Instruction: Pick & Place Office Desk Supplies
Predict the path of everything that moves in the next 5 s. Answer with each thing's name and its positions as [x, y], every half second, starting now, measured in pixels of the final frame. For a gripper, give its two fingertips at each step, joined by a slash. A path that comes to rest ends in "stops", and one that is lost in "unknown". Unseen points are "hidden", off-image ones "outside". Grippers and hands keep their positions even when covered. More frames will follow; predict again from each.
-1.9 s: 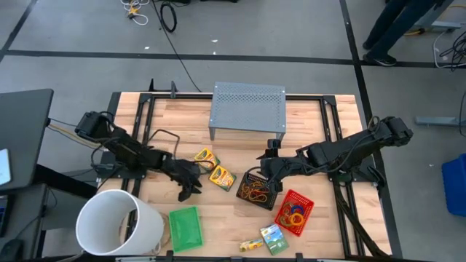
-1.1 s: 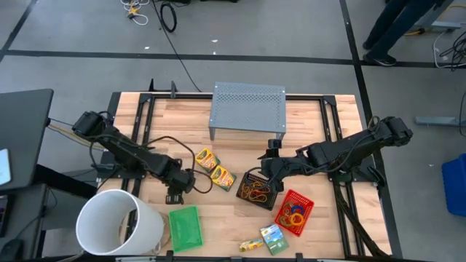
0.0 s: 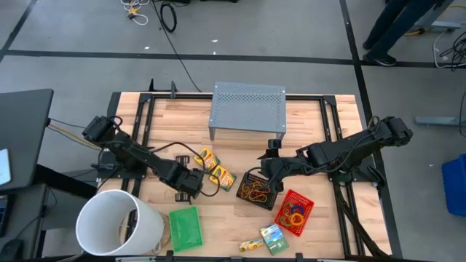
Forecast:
robot's left gripper: [189, 178]/[189, 178] [184, 178]/[184, 181] [182, 175]/[182, 182] [190, 182]/[190, 182] [212, 180]/[212, 180] [235, 184]/[235, 184] [246, 182]/[246, 182] [259, 189]/[259, 189] [259, 186]/[259, 187] [261, 183]/[258, 191] [259, 178]/[256, 188]

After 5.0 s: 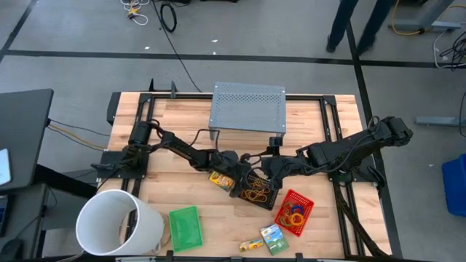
green plastic tray: [186, 229] [186, 229] [186, 229] [186, 229] [186, 229] [186, 225] [187, 210] [193, 192] [201, 180] [208, 177] [205, 178]
robot's left gripper: [259, 178]/[256, 188] [259, 181]/[256, 192] [239, 185]/[239, 186] [201, 204]/[201, 204] [187, 220]/[187, 220] [190, 217]/[190, 217] [192, 196]/[192, 196] [200, 175]/[200, 176] [205, 168]/[205, 168] [228, 181]/[228, 181] [214, 183]/[214, 184]

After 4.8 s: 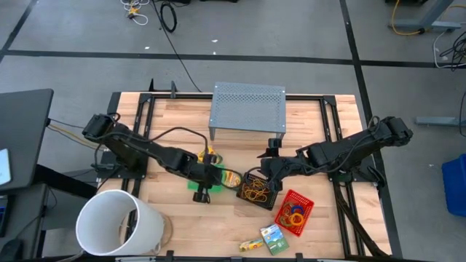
green plastic tray: [205, 178] [205, 178] [196, 188] [193, 193] stops
robot's left gripper: [217, 183]/[217, 183] [215, 182]/[215, 182] [191, 200]/[191, 200] [212, 189]/[211, 190] [232, 181]/[232, 181] [232, 155]/[232, 155] [230, 132]/[230, 132] [210, 138]/[210, 138] [208, 142]/[208, 144] [203, 148]/[206, 152] [200, 148]/[203, 152]
robot's right gripper: [257, 170]/[257, 158] [257, 170]/[257, 158] [257, 170]/[257, 158] [255, 171]/[255, 158] [255, 171]/[255, 158] [248, 181]/[245, 169] [237, 185]/[233, 174] [237, 187]/[231, 176] [239, 187]/[233, 176] [243, 187]/[237, 177] [244, 191]/[237, 180]

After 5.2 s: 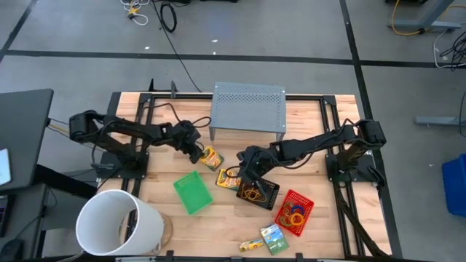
yellow crayon box: [211, 159] [214, 161] [215, 160] [218, 158] [213, 155] [205, 161] [201, 168] [197, 175] [192, 179] [189, 181] [189, 179]
robot's left gripper: [202, 151]/[205, 155] [208, 154]/[208, 155] [211, 151]/[211, 151] [213, 151]/[213, 151] [208, 149]/[208, 149] [197, 157]/[197, 157] [192, 161]/[192, 161] [191, 169]/[191, 169] [189, 172]/[189, 172] [185, 173]/[185, 173] [184, 173]/[184, 173]

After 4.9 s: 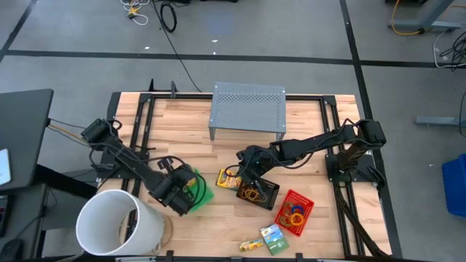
robot's left gripper: [184, 173]/[184, 173] [185, 171]/[185, 171] [188, 173]/[189, 175] [188, 170]/[191, 176] [204, 160]/[208, 168] [227, 169]/[230, 177] [223, 167]/[227, 172] [218, 171]/[223, 175] [221, 178]/[225, 181] [225, 177]/[225, 177] [226, 167]/[226, 167]
robot's right gripper: [242, 189]/[236, 178] [241, 188]/[235, 178] [240, 188]/[235, 178] [240, 188]/[235, 178] [244, 190]/[238, 180] [256, 192]/[251, 182] [267, 196]/[262, 186] stops

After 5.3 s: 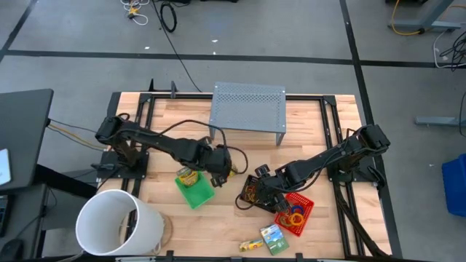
yellow crayon box: [228, 171] [208, 175] hidden hidden hidden hidden hidden hidden hidden [193, 184] [193, 184]
robot's left gripper: [220, 160]/[220, 160] [199, 164]/[199, 164] [190, 172]/[190, 172] [187, 174]/[187, 174] [185, 173]/[185, 173] [187, 175]/[187, 176] [186, 174]/[189, 180] [185, 170]/[189, 178] [201, 167]/[205, 175] [227, 176]/[230, 186] [264, 207]/[262, 219]
robot's right gripper: [265, 198]/[260, 188] [265, 198]/[260, 188] [264, 199]/[259, 188] [264, 199]/[259, 188] [264, 199]/[259, 188] [264, 199]/[259, 188] [264, 199]/[259, 188] [264, 199]/[259, 188] [263, 199]/[257, 188] [276, 225]/[268, 215] [280, 235]/[272, 225]

